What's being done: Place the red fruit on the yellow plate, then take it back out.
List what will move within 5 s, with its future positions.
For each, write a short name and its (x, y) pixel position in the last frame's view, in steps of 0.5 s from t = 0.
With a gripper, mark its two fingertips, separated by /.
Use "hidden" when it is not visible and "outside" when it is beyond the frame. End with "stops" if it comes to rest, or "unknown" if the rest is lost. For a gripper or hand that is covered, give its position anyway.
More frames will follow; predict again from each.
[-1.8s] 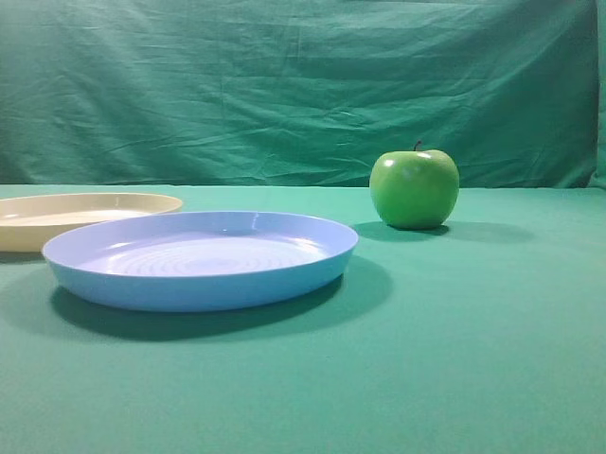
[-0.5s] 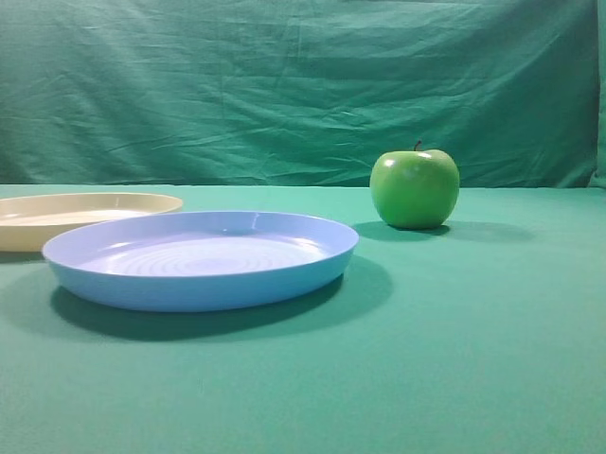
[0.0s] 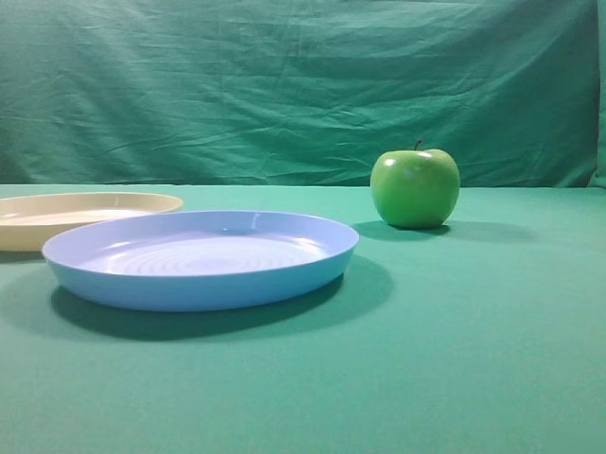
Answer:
red fruit: hidden hidden hidden hidden hidden hidden (592, 126) (493, 0) hidden (138, 43) (94, 140)
black robot gripper: outside outside outside outside (603, 247)/(604, 236) (604, 260)/(604, 250) (579, 154)/(600, 148) outside outside (112, 57)/(172, 42) (67, 150)/(126, 132)

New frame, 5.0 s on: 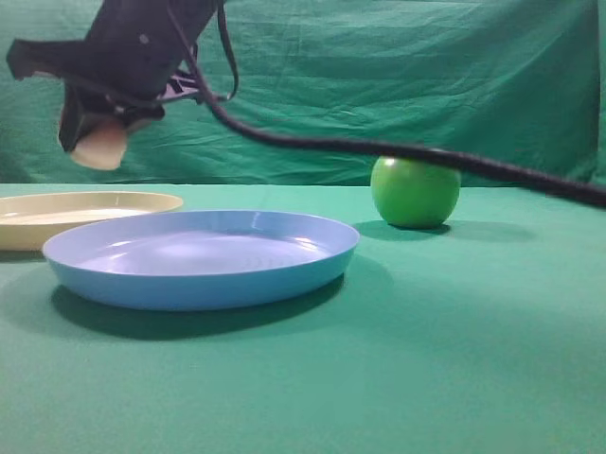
red fruit: (95, 138) (87, 165) (79, 191) (78, 198) stops

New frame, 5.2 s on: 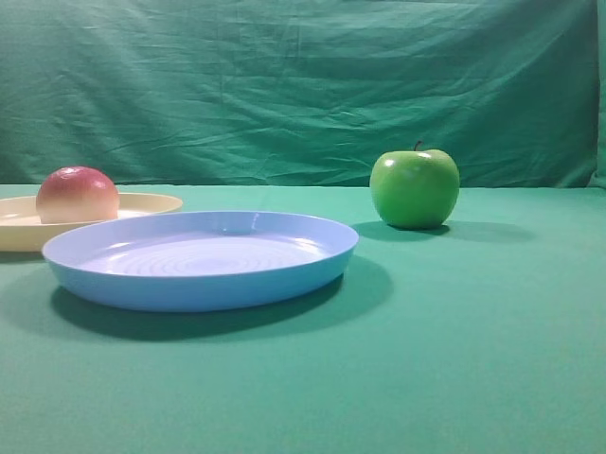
red fruit: (78, 198) (78, 198) (78, 198) (78, 198) (78, 198) (78, 198) (78, 198) (78, 198) (77, 197) (83, 171) (113, 79)
black robot gripper: outside outside outside outside outside outside (173, 22)/(193, 24) (89, 127)/(149, 129) (10, 181)/(119, 176) (39, 196)/(124, 186) (95, 99)/(147, 92)

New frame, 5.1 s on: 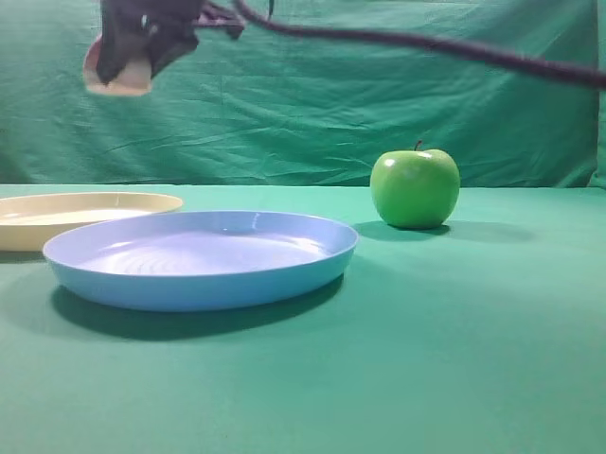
red fruit: (118, 64) hidden hidden hidden (604, 214) hidden hidden hidden hidden hidden hidden
black robot gripper: (104, 83)/(151, 78) outside outside outside outside (564, 134)/(581, 141) outside outside outside outside outside

